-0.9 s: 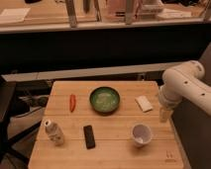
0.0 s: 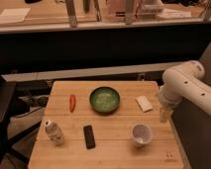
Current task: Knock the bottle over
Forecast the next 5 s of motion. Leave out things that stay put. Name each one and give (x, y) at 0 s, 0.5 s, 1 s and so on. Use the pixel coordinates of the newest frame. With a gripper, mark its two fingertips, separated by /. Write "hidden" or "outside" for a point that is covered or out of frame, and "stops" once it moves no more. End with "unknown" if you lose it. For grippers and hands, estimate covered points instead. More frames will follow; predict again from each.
robot's right gripper: (163, 122)/(157, 98) (163, 122)/(157, 98) (163, 122)/(157, 98) (154, 121)/(147, 97) (143, 121)/(135, 97) (131, 121)/(121, 97) (119, 121)/(108, 98) (113, 122)/(100, 99) (106, 123)/(91, 102) (99, 124)/(83, 104) (93, 126)/(76, 107)

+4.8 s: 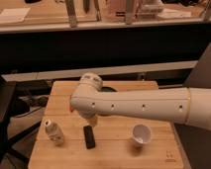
small white plastic bottle: (55, 133) (55, 133) (55, 133) (55, 133) (55, 133) (55, 133) (55, 133) (55, 133) (54, 133) (52, 134) (46, 136)
robot's right gripper: (96, 125)/(79, 106) (92, 126)/(75, 108) (90, 126)/(71, 109) (87, 126)/(68, 110) (85, 126)/(66, 111) (83, 127)/(63, 112) (79, 126)/(63, 114) (71, 123)/(64, 119) (63, 122)/(61, 121) (57, 125)/(54, 124) (53, 127)/(51, 126)

